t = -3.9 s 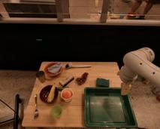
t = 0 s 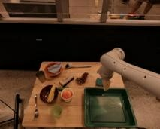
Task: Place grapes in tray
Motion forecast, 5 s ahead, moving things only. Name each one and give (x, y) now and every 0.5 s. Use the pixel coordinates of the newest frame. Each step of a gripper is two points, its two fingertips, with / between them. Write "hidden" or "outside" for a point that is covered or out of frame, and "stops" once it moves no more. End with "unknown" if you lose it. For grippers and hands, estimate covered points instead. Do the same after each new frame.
robot's right gripper: (106, 89)/(99, 74) (105, 89)/(97, 74) (103, 89)/(96, 74) (103, 87)/(95, 72) (98, 79)/(89, 65) (95, 77)/(86, 64) (93, 78)/(85, 64) (92, 79)/(85, 66) (93, 79)/(86, 65) (91, 79)/(85, 65) (89, 81)/(83, 67)

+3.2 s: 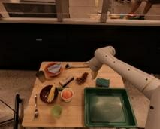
robot's right gripper: (93, 79)/(85, 65) (92, 79)/(85, 66) (92, 78)/(85, 64) (91, 80)/(84, 66) (89, 81)/(82, 68) (88, 83)/(81, 70) (87, 84)/(81, 71) (87, 84)/(81, 72) (87, 84)/(81, 72) (88, 84)/(82, 72) (88, 84)/(83, 74)

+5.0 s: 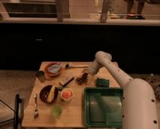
bunch of dark red grapes: (82, 79) (82, 79) (83, 79) (83, 77) (83, 73) (86, 73) (90, 74) (94, 78) (96, 83) (97, 88) (98, 90)
robot's right gripper: (88, 84)/(83, 74) (86, 80)/(85, 77) (86, 79)/(86, 78) (87, 76)/(86, 76) (87, 73)/(87, 72) (91, 72)/(90, 71) (95, 74)/(95, 73) (100, 78)/(99, 77) (102, 83)/(101, 82) (103, 87)/(103, 86) (104, 89)/(103, 88)

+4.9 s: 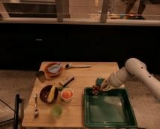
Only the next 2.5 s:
bunch of dark red grapes: (98, 90) (98, 92) (98, 94) (99, 95) (100, 97) (100, 98)
robot's right gripper: (104, 89)/(104, 88) (105, 91)/(104, 90) (105, 93)/(105, 92) (107, 97)/(104, 92) (108, 99)/(104, 93) (108, 101)/(104, 93)

